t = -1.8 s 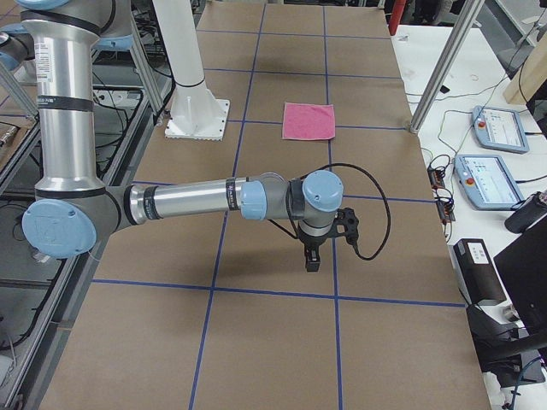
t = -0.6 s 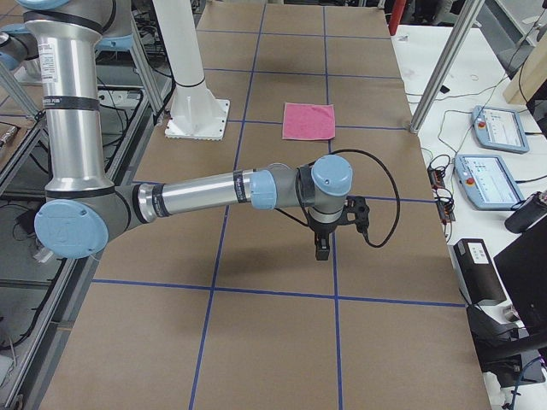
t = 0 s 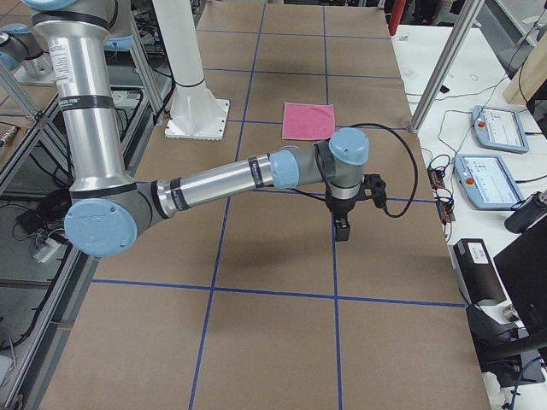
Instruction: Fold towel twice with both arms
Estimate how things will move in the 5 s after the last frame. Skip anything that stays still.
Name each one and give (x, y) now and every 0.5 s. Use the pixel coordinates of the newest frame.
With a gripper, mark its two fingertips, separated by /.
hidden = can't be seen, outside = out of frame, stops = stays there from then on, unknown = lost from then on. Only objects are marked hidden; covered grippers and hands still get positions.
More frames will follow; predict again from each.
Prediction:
robot's left gripper: outside/(335, 7) (333, 26)/(335, 32) (320, 54)/(326, 58) (306, 75)/(313, 78) (294, 90)/(300, 93) (288, 95)/(295, 99) (286, 99)/(292, 103) stops
robot's right gripper: (343, 200)/(351, 225) (340, 171)/(345, 194) (333, 146)/(331, 168) (321, 134)/(316, 156) (308, 128)/(304, 149) (302, 124)/(298, 144) (302, 122)/(298, 142) stops

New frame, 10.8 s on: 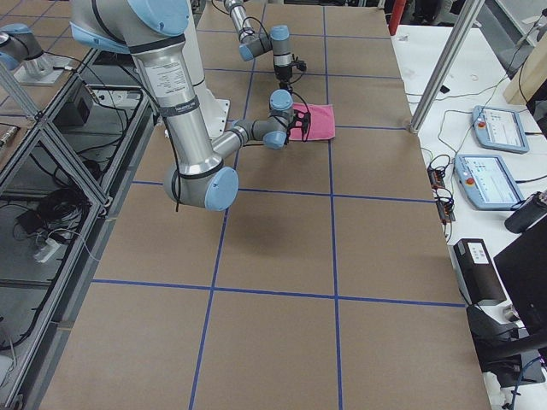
pink and grey towel: (309, 121) (309, 121) (310, 121) (310, 121) (311, 120) (313, 119) (316, 119) (319, 118) stops
robot's left gripper: (287, 104)/(287, 104) (287, 104)/(287, 104) (286, 104)/(286, 104) (286, 104)/(286, 104) (287, 102)/(288, 102) (296, 96)/(296, 96) (301, 94)/(302, 94) (312, 94)/(312, 94) (316, 95)/(316, 95) stops
robot's right gripper: (291, 124)/(287, 140) (291, 125)/(288, 140) (291, 127)/(288, 138) (290, 129)/(289, 135) (291, 130)/(290, 130) (296, 125)/(296, 126) (303, 123)/(303, 123) (310, 123)/(310, 123) (318, 123)/(318, 123) (324, 123)/(324, 123) (327, 125)/(327, 126)

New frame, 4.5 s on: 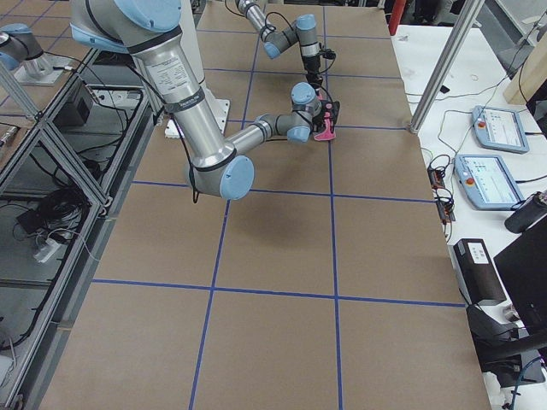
robot's left gripper: (316, 95)/(316, 95) (316, 95)/(316, 95) (316, 95)/(317, 96) (316, 95)/(316, 95) (313, 94)/(313, 95) (311, 95)/(311, 95) (311, 96)/(311, 96) (311, 96)/(314, 97) (310, 91)/(319, 94) (315, 85)/(325, 87) (317, 82)/(327, 84)
robot's right gripper: (324, 123)/(324, 123) (326, 125)/(326, 125) (329, 125)/(329, 126) (328, 124)/(328, 125) (326, 124)/(326, 124) (324, 124)/(324, 124) (324, 125)/(324, 126) (325, 124)/(324, 127) (326, 116)/(322, 131) (325, 110)/(319, 129) (321, 114)/(312, 131)

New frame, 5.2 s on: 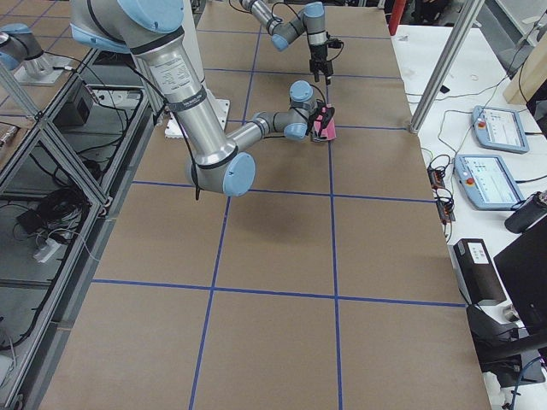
robot's right gripper: (321, 114)/(312, 131) (324, 115)/(314, 132) (325, 115)/(316, 132) (325, 115)/(316, 131) (327, 114)/(318, 130) (331, 114)/(321, 130) (333, 115)/(323, 131) (336, 113)/(327, 129) (342, 114)/(332, 130) (347, 115)/(337, 131) (350, 114)/(340, 130)

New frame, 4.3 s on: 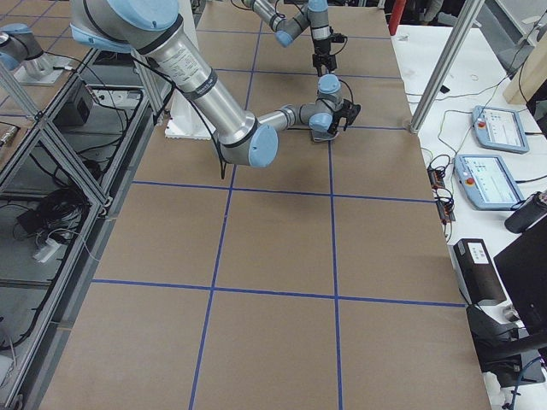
robot's left gripper: (320, 76)/(330, 79) (321, 75)/(331, 77) (321, 75)/(332, 77) (321, 74)/(332, 77) (321, 73)/(332, 76) (321, 73)/(331, 76) (322, 71)/(332, 74) (321, 72)/(331, 74) (315, 80)/(325, 82) (306, 95)/(316, 97) (306, 102)/(315, 105)
robot's right gripper: (346, 116)/(336, 131) (350, 115)/(340, 130) (349, 111)/(339, 127) (339, 110)/(329, 125) (333, 107)/(324, 123) (333, 105)/(324, 121) (332, 105)/(324, 120) (341, 103)/(332, 118) (349, 105)/(340, 121) (349, 107)/(340, 123) (351, 108)/(342, 125)

